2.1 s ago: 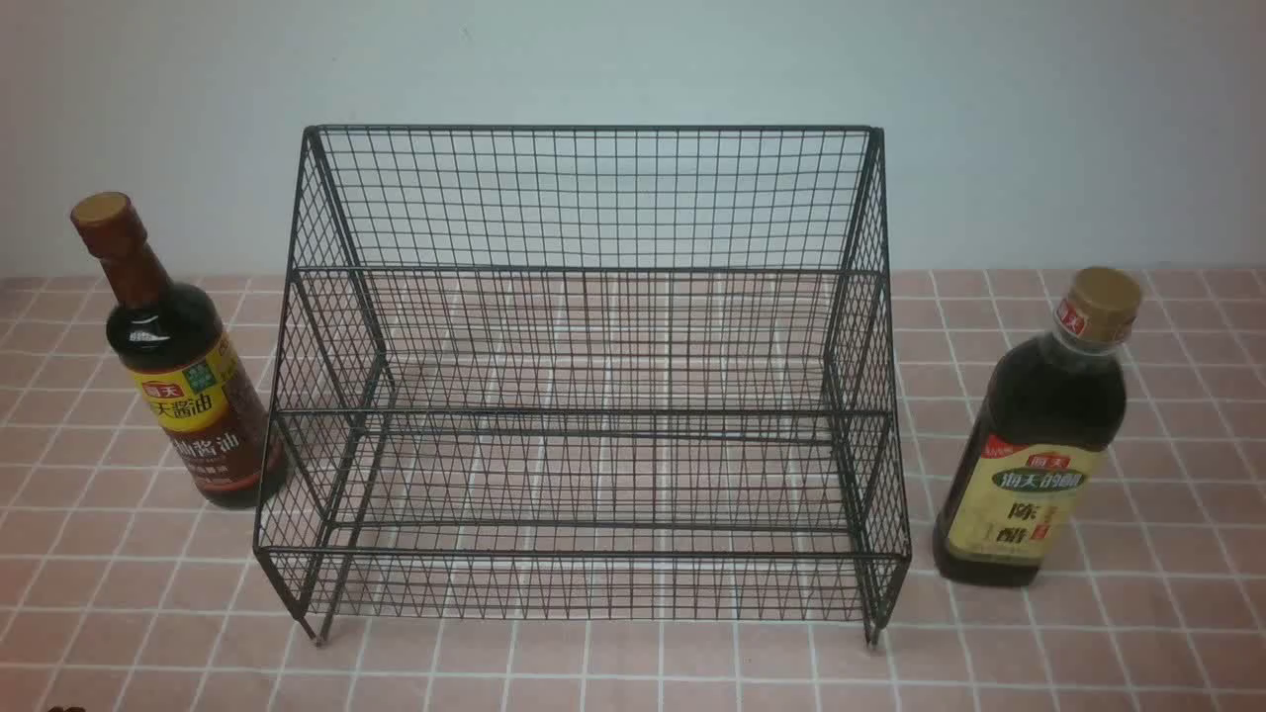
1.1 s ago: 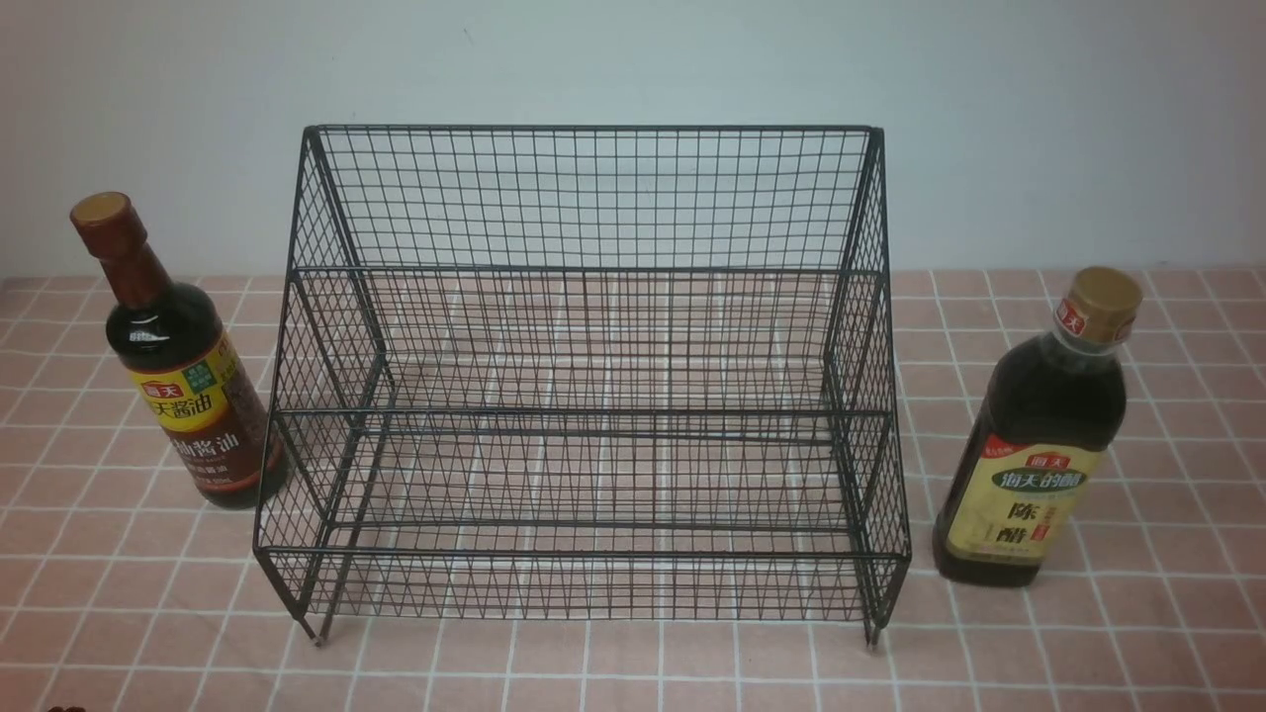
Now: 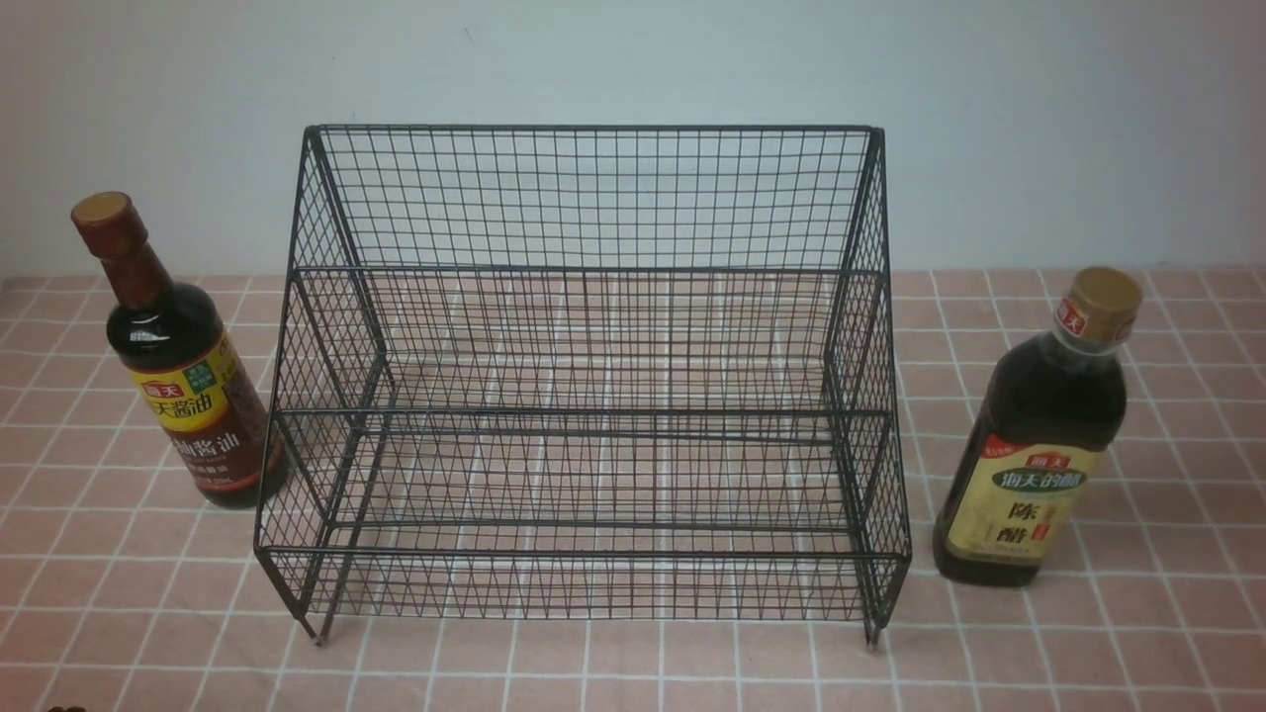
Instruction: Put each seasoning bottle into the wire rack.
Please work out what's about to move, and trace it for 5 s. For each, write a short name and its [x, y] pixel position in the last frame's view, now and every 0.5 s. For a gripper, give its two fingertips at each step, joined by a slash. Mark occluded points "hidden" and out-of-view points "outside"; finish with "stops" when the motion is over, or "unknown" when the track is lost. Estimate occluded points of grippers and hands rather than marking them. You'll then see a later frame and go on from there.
vinegar bottle with pale yellow label: [1038, 433] [1038, 433] [1038, 433] [1038, 433] [1038, 433] [1056, 430] [1140, 363] [1188, 152] [989, 142] [825, 164] [798, 233]
right gripper: outside outside [1127, 291]/[1094, 222] [1072, 328]/[1036, 267] [1050, 356]/[1025, 299] [1045, 356]/[1037, 320] [1110, 322]/[1104, 289] outside outside outside outside

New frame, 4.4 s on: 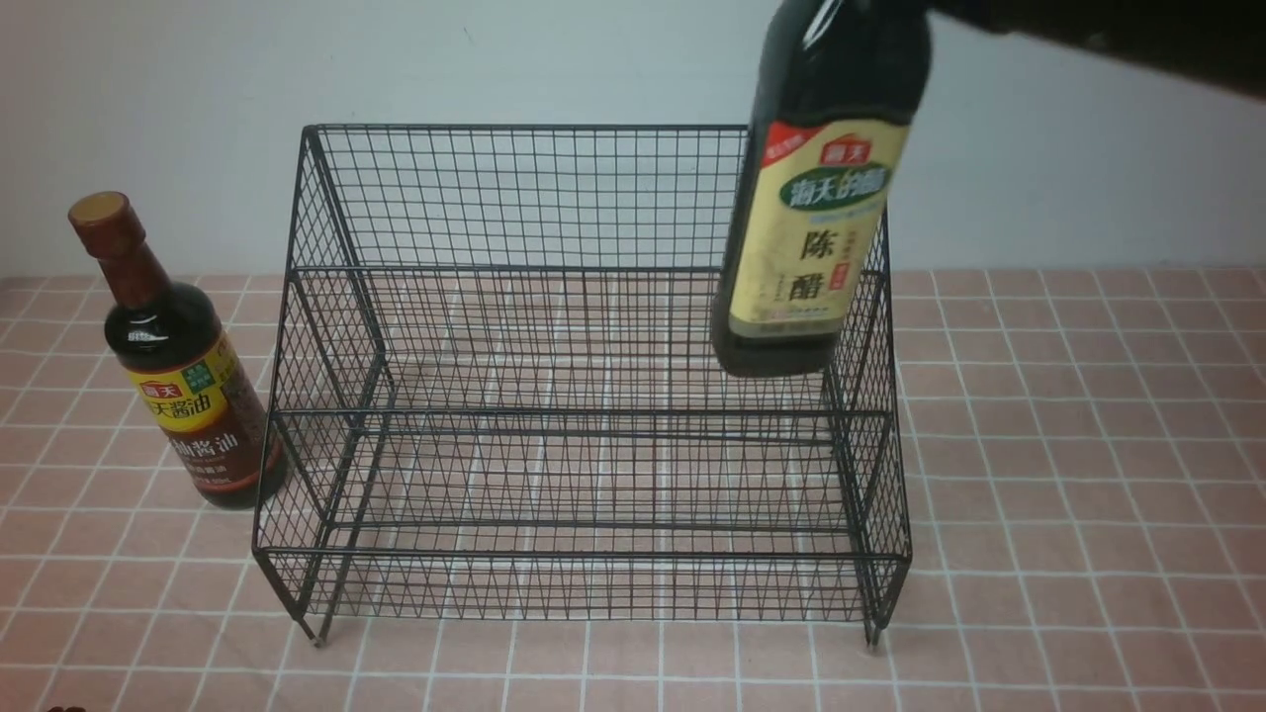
vinegar bottle with pale yellow label: [831, 150] [803, 220] [775, 289] [748, 358] [740, 355] stops
right gripper: outside outside outside [720, 253]/[704, 220] [993, 130]/[979, 98] [1211, 32]/[1199, 0] outside outside outside outside outside

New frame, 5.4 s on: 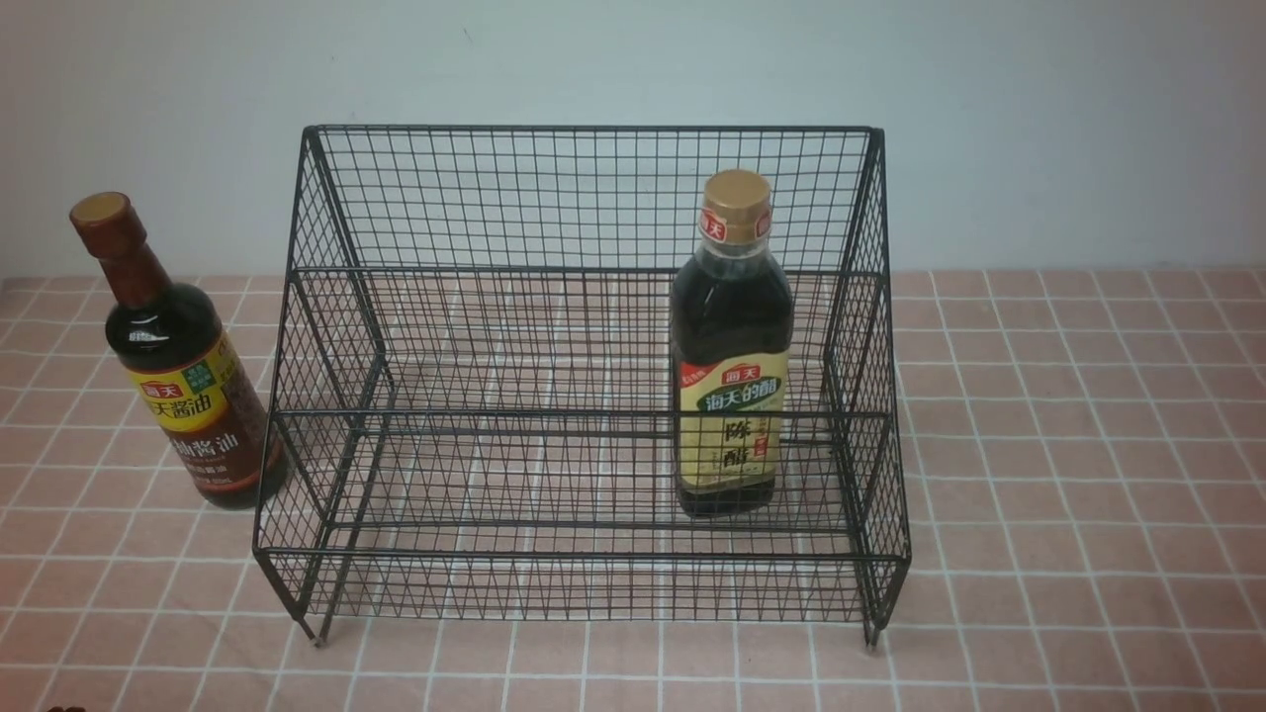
soy sauce bottle with brown neck: [184, 362] [184, 362] [184, 362] [184, 362] [184, 362] [184, 362] [184, 362] [174, 365] [95, 201] [145, 54] [283, 34]
left gripper: outside outside outside outside outside [164, 189]/[217, 243] [176, 226]/[234, 273] [172, 242]/[238, 285] outside outside outside

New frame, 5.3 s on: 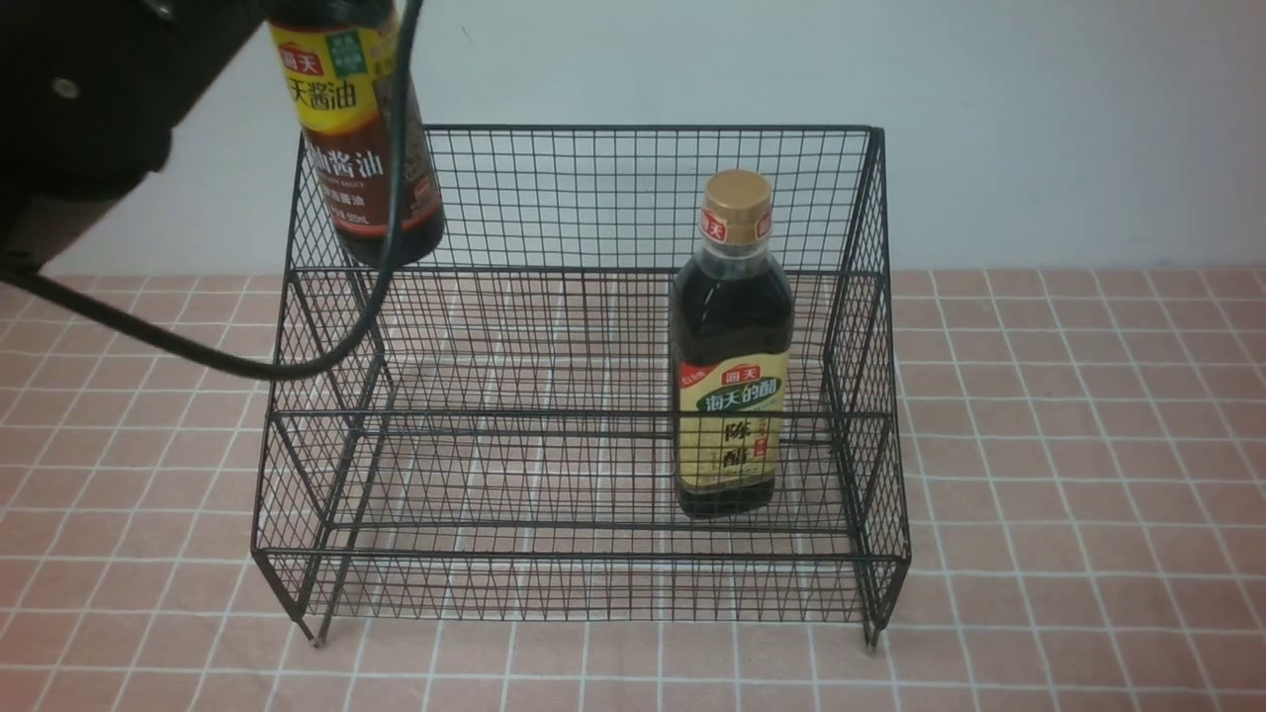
soy sauce bottle with brown neck: [340, 55] [379, 113] [425, 181] [458, 238] [471, 263] stops
left gripper: outside [402, 5]/[457, 17] [449, 41]/[502, 87] [482, 100]/[531, 150] [498, 97]/[536, 150] [405, 0]/[445, 20] [283, 142]/[107, 287] outside outside outside outside

